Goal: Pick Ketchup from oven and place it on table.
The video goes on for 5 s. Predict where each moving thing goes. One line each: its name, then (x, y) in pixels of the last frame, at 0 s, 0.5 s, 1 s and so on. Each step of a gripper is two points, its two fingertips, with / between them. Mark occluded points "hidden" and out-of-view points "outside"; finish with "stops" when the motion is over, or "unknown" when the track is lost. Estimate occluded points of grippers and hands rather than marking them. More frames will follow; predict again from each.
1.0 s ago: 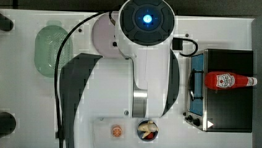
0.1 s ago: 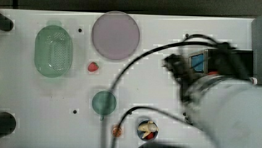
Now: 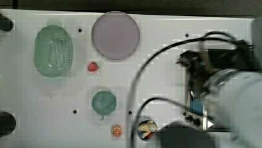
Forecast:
red ketchup bottle: hidden (228, 81) (228, 81) (228, 81) (228, 80) (228, 79) (203, 75) (178, 72) (165, 70) hidden hidden
gripper: (200, 94)/(184, 64) (235, 100)/(230, 74) (242, 97)/(241, 74) (237, 90)/(237, 67) (231, 90)/(231, 69) (231, 88)/(231, 72) (238, 90)/(236, 73) (206, 75)/(198, 56) (140, 70)/(127, 57) (139, 85)/(129, 74) (146, 92)/(138, 82)

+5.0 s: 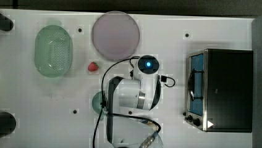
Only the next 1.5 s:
gripper: (146, 92)/(138, 82) (143, 90)/(132, 78) (143, 76)/(130, 61) (148, 54)/(129, 33)

